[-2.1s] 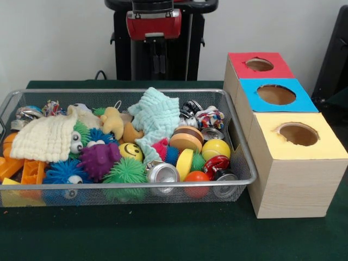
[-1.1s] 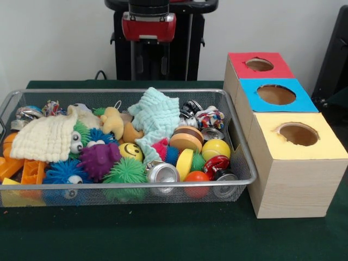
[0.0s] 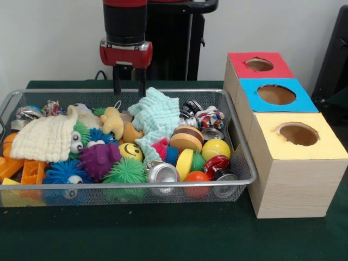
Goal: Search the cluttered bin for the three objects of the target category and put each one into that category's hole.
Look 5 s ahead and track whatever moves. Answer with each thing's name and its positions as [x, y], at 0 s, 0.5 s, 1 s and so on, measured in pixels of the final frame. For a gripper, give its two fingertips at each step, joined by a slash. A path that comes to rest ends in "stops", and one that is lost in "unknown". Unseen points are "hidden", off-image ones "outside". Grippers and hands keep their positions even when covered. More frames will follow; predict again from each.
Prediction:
yellow plush duck: [113, 122] [113, 122] [113, 122] [113, 123] [113, 123] [113, 124] [114, 128] [115, 131] [117, 132] [119, 133] [120, 133]
gripper: [137, 97]/[119, 95] [130, 107]/[113, 105] [123, 110]/[106, 107] [114, 114]/[97, 111] [114, 114]/[97, 111] [113, 114]/[96, 112] [113, 119]/[95, 117] [108, 123]/[90, 121] [110, 123]/[92, 121] [129, 124]/[111, 123] [133, 125]/[114, 124]

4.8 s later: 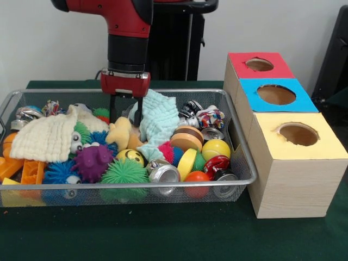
yellow plush duck: [120, 133] [120, 133] [119, 131] [120, 133] [118, 136] [112, 139] [108, 141] [106, 142] [105, 139] [103, 122] [111, 111]
blue spiky ball with eyes: [101, 145] [101, 145] [101, 145] [101, 145] [100, 145] [99, 147] [98, 149] [97, 150] [97, 149] [100, 141] [105, 135]
gripper: [133, 125]/[114, 124] [132, 125]/[114, 124] [129, 127]/[111, 125] [134, 131]/[115, 130] [129, 135]/[110, 134] [119, 144]/[100, 142] [114, 151]/[95, 150] [103, 154]/[102, 154] [102, 152]/[102, 152] [100, 132]/[99, 132] [104, 122]/[103, 122]

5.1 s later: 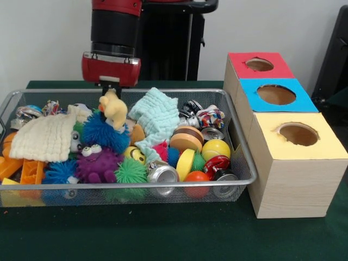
yellow plush duck: [114, 109] [128, 97] [142, 84] [144, 79] [136, 78] [133, 77] [118, 110] [125, 148] [123, 148] [123, 148] [126, 152]
blue spiky ball with eyes: [106, 133] [119, 127] [133, 116] [133, 111] [126, 110] [124, 110] [117, 140] [105, 138] stops
gripper: [109, 119]/[108, 119] [121, 108]/[120, 108] [132, 97]/[131, 97] [137, 91]/[136, 91] [130, 90]/[129, 90] [126, 90]/[125, 89] [124, 90]/[112, 87] [115, 89]/[94, 84] [116, 92]/[95, 88] [133, 122]/[112, 119] [150, 140]/[129, 139]

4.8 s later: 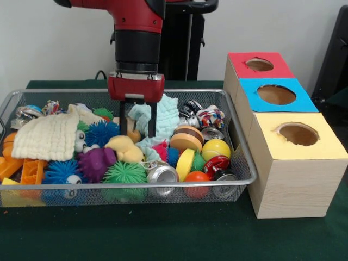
yellow plush duck: [125, 149] [129, 157] [122, 157] [110, 157] [109, 150] [113, 142] stops
blue spiky ball with eyes: [105, 136] [106, 136] [106, 137] [104, 138] [101, 141] [96, 143] [99, 143] stops
purple knobbly toy with eyes: [97, 164] [96, 164] [92, 166] [87, 167] [86, 167] [88, 167] stops
gripper: [145, 136]/[124, 134] [155, 147]/[133, 146] [141, 151]/[119, 150] [117, 151]/[96, 149] [106, 157]/[91, 156] [91, 157]/[91, 157] [91, 148]/[91, 148] [97, 106]/[97, 106] [104, 84]/[104, 84] [100, 96]/[100, 96] [117, 106]/[95, 102]

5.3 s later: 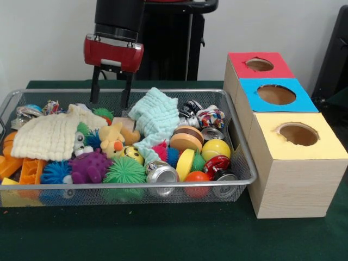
yellow plush duck: [112, 140] [112, 140] [112, 140] [112, 140] [112, 140] [112, 140] [112, 141] [114, 143] [114, 142] [112, 132] [105, 95]
gripper: [118, 107]/[96, 103] [121, 114]/[99, 111] [128, 126]/[105, 123] [103, 128]/[79, 124] [95, 132]/[72, 127] [102, 140]/[80, 137] [108, 144]/[87, 141] [114, 147]/[95, 144] [106, 146]/[106, 146] [106, 133]/[105, 133] [86, 87]/[86, 87]

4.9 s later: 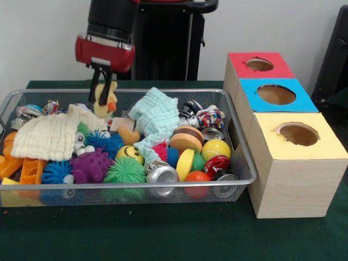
yellow plush duck: [104, 101] [105, 74] [146, 77] [170, 67] [176, 46] [197, 34] [218, 32] [231, 37] [237, 44] [247, 46] [257, 45]
gripper: [95, 102]/[94, 102] [95, 76]/[94, 76] [142, 79]/[142, 79] [164, 67]/[163, 67] [172, 44]/[172, 44] [193, 35]/[193, 34] [217, 31]/[216, 31] [229, 36]/[229, 36] [232, 44]/[232, 44] [244, 44]/[244, 44] [258, 41]/[257, 41]

